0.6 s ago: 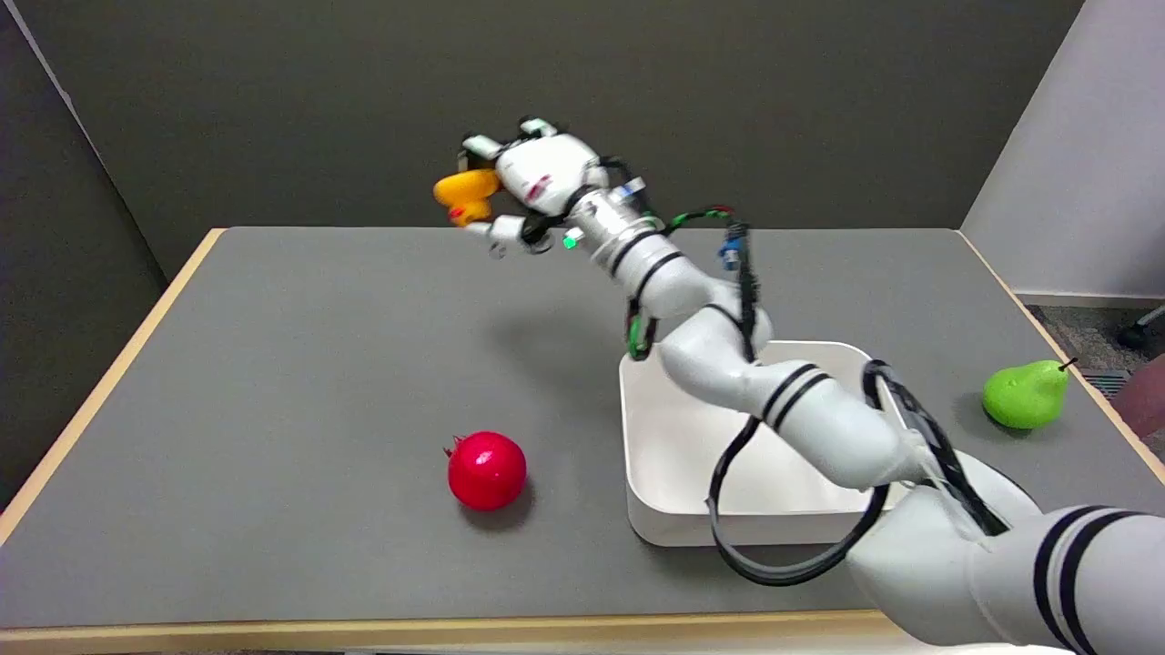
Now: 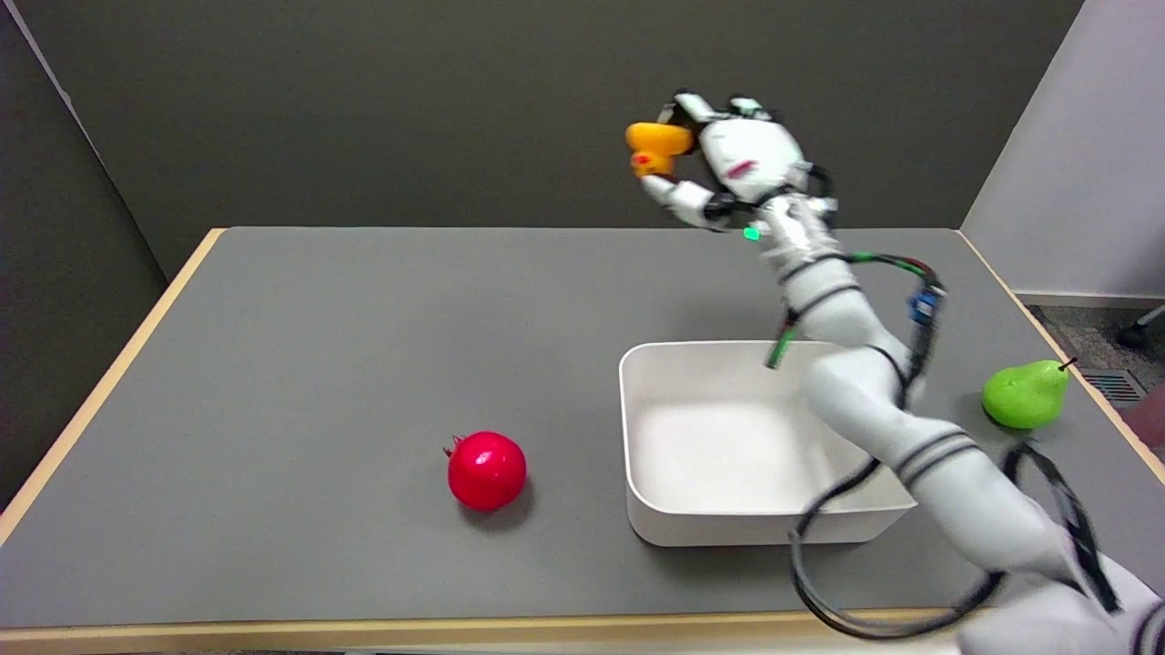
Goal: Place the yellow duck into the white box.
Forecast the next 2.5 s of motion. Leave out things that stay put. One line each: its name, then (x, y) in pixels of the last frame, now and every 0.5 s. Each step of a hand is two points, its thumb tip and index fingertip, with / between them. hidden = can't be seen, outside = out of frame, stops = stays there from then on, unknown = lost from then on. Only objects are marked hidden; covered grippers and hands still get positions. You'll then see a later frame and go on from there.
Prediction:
yellow rubber duck: (657, 146) (787, 134) (831, 182) (863, 272) (833, 328) (697, 417)
white robot hand: (646, 178)/(663, 116) (769, 175)/(799, 108) (810, 232)/(847, 157) (841, 320)/(883, 250) (827, 365)/(875, 289) (828, 375)/(886, 260)

